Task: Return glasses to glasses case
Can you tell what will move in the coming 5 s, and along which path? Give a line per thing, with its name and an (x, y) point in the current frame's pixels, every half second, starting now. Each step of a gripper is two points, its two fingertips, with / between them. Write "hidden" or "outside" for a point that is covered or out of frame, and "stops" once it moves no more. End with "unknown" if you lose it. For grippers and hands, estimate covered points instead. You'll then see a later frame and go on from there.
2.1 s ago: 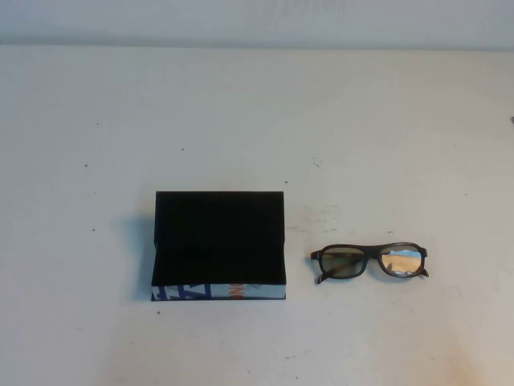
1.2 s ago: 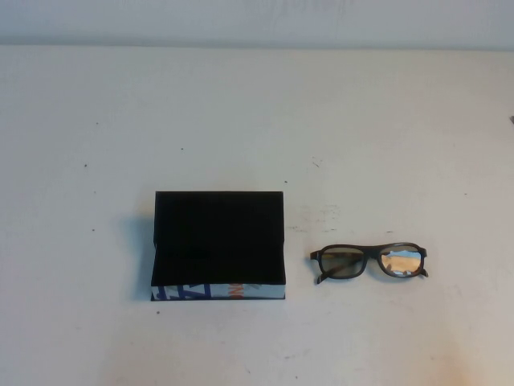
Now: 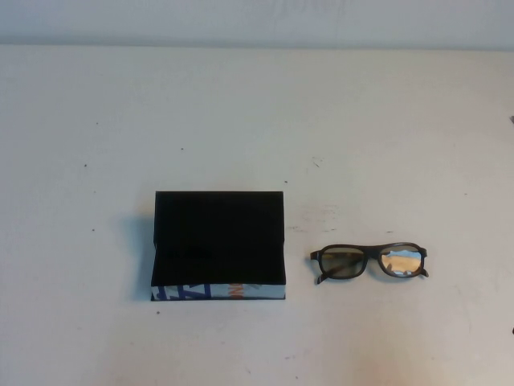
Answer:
dark-framed glasses: (369, 262) (369, 262) (369, 262) (369, 262) (369, 262) (369, 262) (369, 262) (369, 262) (370, 265) (380, 261) (364, 251)
robot's right gripper: outside (494, 292)/(494, 292) (379, 286)/(379, 286) (364, 304)/(365, 297) (388, 270)/(385, 237) (377, 259)/(372, 229) (380, 271)/(373, 242) (375, 278)/(369, 249) (374, 277)/(369, 255) (377, 277)/(375, 269) (385, 249)/(383, 242)

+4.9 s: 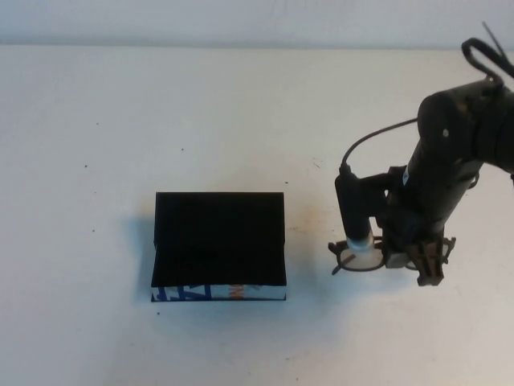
dark-framed glasses: (392, 254) (254, 239) (226, 267) (219, 272) (217, 274) (218, 272) stops
robot's right gripper: (392, 265)/(391, 259) (256, 238)/(254, 231) (225, 264)/(224, 258) (222, 275)/(221, 269) (221, 276)/(220, 270) (223, 283)/(221, 261) (236, 216)/(237, 196) (257, 187)/(257, 187) (251, 191)/(251, 191) stops

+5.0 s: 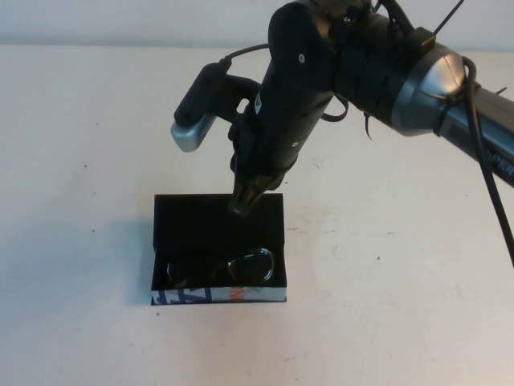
dark-framed glasses: (220, 269) (220, 269) (220, 269) (220, 269) (220, 269) (222, 275) (222, 279) (222, 279) (222, 278) (220, 274) hidden
black glasses case: (218, 249) (218, 249) (218, 249) (218, 249) (218, 249) (221, 255) (222, 258) (222, 258) (221, 258) (218, 262) (218, 277)
robot's left gripper: outside (111, 295)/(111, 295) (156, 326)/(156, 326) (192, 303)/(192, 303) (197, 312)/(197, 312) (197, 315)/(197, 315) (195, 314)/(195, 315) (201, 316)/(201, 316) stops
robot's right gripper: (248, 189)/(248, 189) (257, 179)/(257, 179) (258, 168)/(258, 168) (244, 147)/(244, 147) (246, 157)/(246, 157) (235, 170)/(235, 170) (232, 196)/(232, 196) (223, 193)/(223, 193) (221, 197)/(221, 197) (214, 221)/(214, 221) (219, 272)/(219, 272)

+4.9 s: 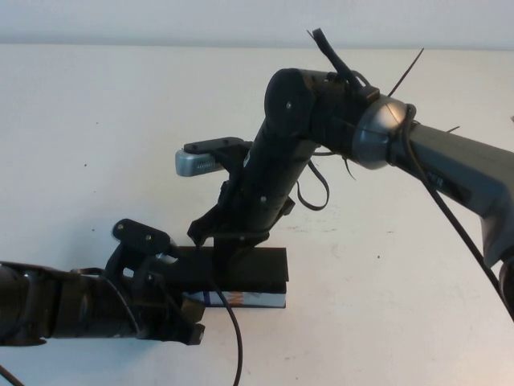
robot's left gripper: (200, 316)/(200, 316) (204, 317)/(204, 317) (201, 294)/(201, 294) (42, 189)/(43, 189) outside outside stops
robot's right gripper: (220, 265)/(220, 265) (221, 280)/(221, 280) (237, 233)/(237, 233) (322, 171)/(322, 171) (481, 288)/(481, 288) (474, 306)/(474, 306) (474, 320)/(474, 320) outside outside outside outside

